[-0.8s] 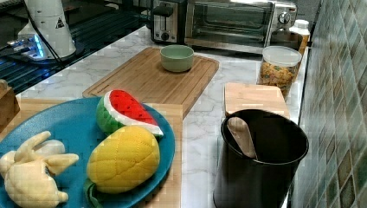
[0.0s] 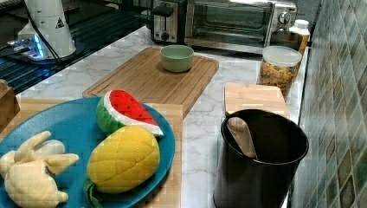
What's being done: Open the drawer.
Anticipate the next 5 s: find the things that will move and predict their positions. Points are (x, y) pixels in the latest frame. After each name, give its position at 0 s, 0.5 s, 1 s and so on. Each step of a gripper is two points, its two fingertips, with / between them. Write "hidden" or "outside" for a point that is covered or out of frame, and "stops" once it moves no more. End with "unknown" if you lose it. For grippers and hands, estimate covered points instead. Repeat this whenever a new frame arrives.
black robot gripper: outside outside outside (143, 43)/(154, 33) (131, 51)/(143, 42) (117, 66)/(131, 55) (103, 84)/(121, 70) (91, 99)/(113, 83) (86, 102)/(112, 88) (82, 105)/(111, 93) (86, 106)/(110, 94)

